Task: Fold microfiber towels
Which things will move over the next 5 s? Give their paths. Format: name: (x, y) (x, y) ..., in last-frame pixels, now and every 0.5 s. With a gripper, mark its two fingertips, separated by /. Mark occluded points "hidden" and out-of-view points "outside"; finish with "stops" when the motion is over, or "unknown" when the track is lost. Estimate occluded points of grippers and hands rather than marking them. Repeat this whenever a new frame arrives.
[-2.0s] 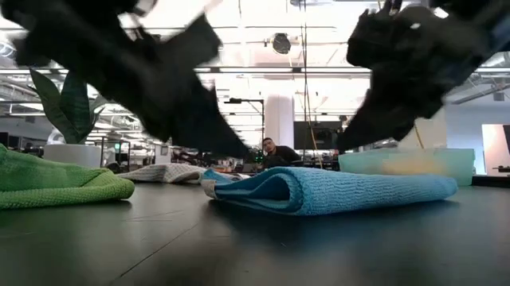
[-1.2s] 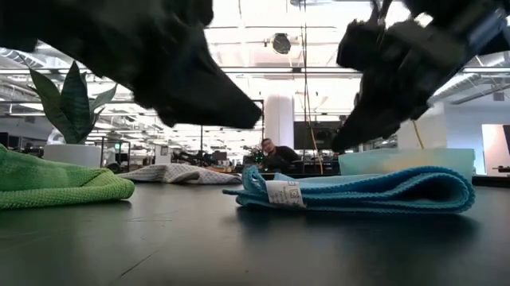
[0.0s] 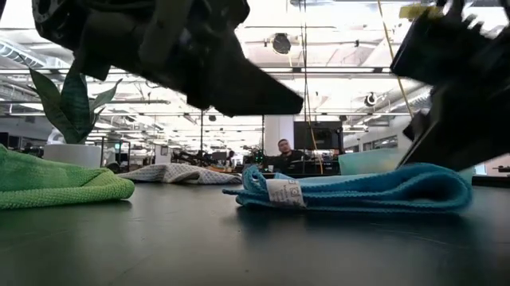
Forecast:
blue microfiber towel: (349, 190) (285, 187) (280, 187) (283, 186) (279, 185) (275, 187) (269, 187) (267, 187) (268, 187) (265, 187) (271, 187)
left gripper: (303, 100)/(299, 112) (292, 117)/(287, 124) (257, 78)/(248, 88) (270, 84)/(264, 90) (286, 151)/(280, 156) (263, 172)/(257, 176) (250, 176)/(244, 179) (242, 154)/(238, 156) (251, 168)/(246, 172) (257, 169)/(251, 173) (259, 168)/(253, 173)
right gripper: (394, 170)/(402, 178) (341, 175)/(355, 191) (346, 154)/(357, 169) (358, 146)/(365, 157) (346, 164)/(354, 176) (336, 158)/(343, 167) (335, 176)/(344, 187) (328, 172)/(334, 181) (320, 164)/(325, 171) (312, 180)/(325, 187) (313, 153)/(320, 160)

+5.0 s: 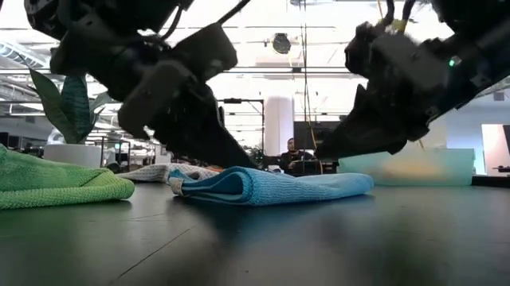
blue microfiber towel: (271, 187) (284, 188) (315, 188) (320, 188) (323, 188) (319, 188) (315, 188) (313, 189) (328, 190) stops
left gripper: (259, 168)/(253, 173) (247, 179)/(237, 188) (256, 162)/(250, 168) (243, 165)/(237, 169) (235, 167)/(230, 171) (249, 171)/(244, 174) (264, 174)/(259, 177) (257, 169)/(253, 174) (257, 158)/(252, 165) (255, 172)/(250, 177) (248, 163)/(243, 171)
right gripper: (313, 153)/(320, 160) (347, 182)/(369, 188) (346, 118)/(353, 123) (346, 148)/(353, 153) (349, 171)/(354, 176) (358, 167)/(363, 172) (368, 164)/(373, 169) (391, 166)/(402, 175) (387, 112)/(395, 120) (362, 123)/(379, 137) (384, 157)/(435, 176)

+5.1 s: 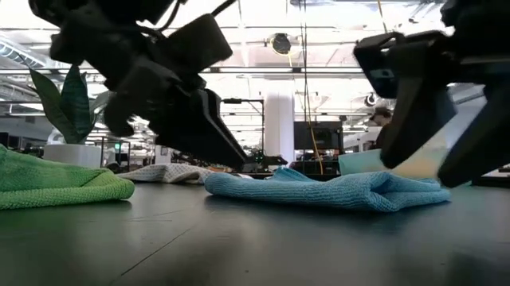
blue microfiber towel: (328, 190) (328, 191) (328, 191) (328, 191) (328, 191) (341, 196) (359, 201) (359, 200) (359, 188) (343, 156) (314, 139)
left gripper: (247, 161)/(241, 169) (248, 164)/(241, 171) (245, 165)/(238, 173) (248, 163)/(242, 170) (252, 161)/(245, 167) (253, 160)/(246, 167) (263, 144)/(257, 150) (272, 161)/(267, 167) (257, 167)/(250, 174) (226, 166)/(217, 174) (220, 174)/(212, 179)
right gripper: (388, 164)/(446, 184) (319, 178)/(376, 204) (335, 142)/(372, 153) (352, 153)/(379, 162) (369, 164)/(385, 171) (371, 188)/(397, 197) (354, 111)/(403, 130) (338, 159)/(379, 171) (331, 165)/(340, 201) (321, 126)/(321, 146) (287, 99)/(288, 105)

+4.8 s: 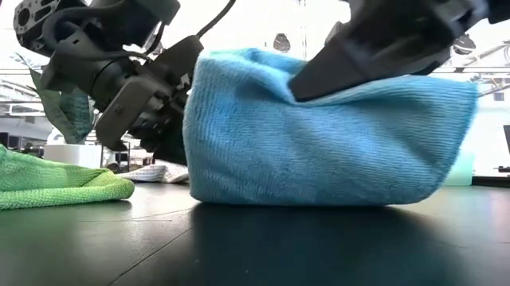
blue microfiber towel: (323, 133) (301, 146) (320, 140) (329, 147) (326, 145) (324, 142) (317, 138) (313, 161) (313, 173) stops
left gripper: (215, 168)/(207, 174) (227, 183)/(218, 188) (238, 159)/(230, 167) (225, 176)/(219, 183) (222, 178)/(215, 185) (222, 181)/(215, 187) (231, 184)/(223, 190) (234, 182)/(225, 188) (239, 172)/(230, 179) (238, 137)/(232, 144) (259, 134)/(254, 140)
right gripper: (296, 91)/(296, 96) (273, 113)/(275, 119) (308, 93)/(312, 98) (317, 111)/(321, 117) (314, 105)/(317, 111) (307, 100)/(311, 107) (289, 90)/(294, 96) (283, 132)/(288, 138) (282, 157)/(287, 163) (282, 143)/(287, 154) (303, 131)/(308, 140)

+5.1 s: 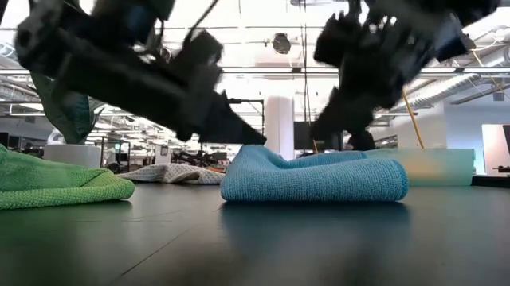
left gripper: (266, 139)/(262, 145) (249, 146)/(245, 149) (273, 130)/(269, 134) (249, 169)/(243, 174) (260, 149)/(254, 155) (245, 170)/(239, 175) (234, 125)/(229, 131) (219, 113)/(214, 119) (207, 125)/(203, 130) (205, 129)/(200, 135) (205, 130)/(200, 135)
right gripper: (310, 131)/(315, 139) (311, 133)/(317, 141) (316, 114)/(321, 121) (318, 163)/(328, 169) (313, 138)/(320, 147) (338, 172)/(352, 176) (321, 52)/(332, 59) (308, 65)/(310, 80) (287, 120)/(286, 138) (268, 155)/(267, 167) (267, 163)/(271, 175)

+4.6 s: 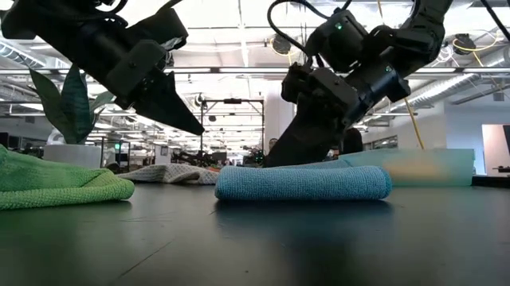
blue microfiber towel: (304, 181) (304, 181) (304, 181) (304, 181) (314, 172) (340, 148) (367, 124) (383, 124) (384, 160) (384, 160) (384, 155)
left gripper: (205, 130)/(200, 135) (205, 130)/(200, 135) (205, 130)/(200, 135) (205, 130)/(200, 135) (206, 129)/(201, 135) (208, 129)/(204, 135) (211, 129)/(206, 134) (213, 130)/(209, 135) (216, 132)/(212, 137) stops
right gripper: (265, 161)/(263, 172) (268, 164)/(273, 176) (271, 167)/(282, 180) (285, 169)/(294, 180) (303, 161)/(311, 170) (328, 136)/(335, 145) (353, 110)/(360, 120) (369, 113)/(377, 121) (374, 157)/(382, 161) (376, 156)/(394, 158) (367, 126)/(386, 140)

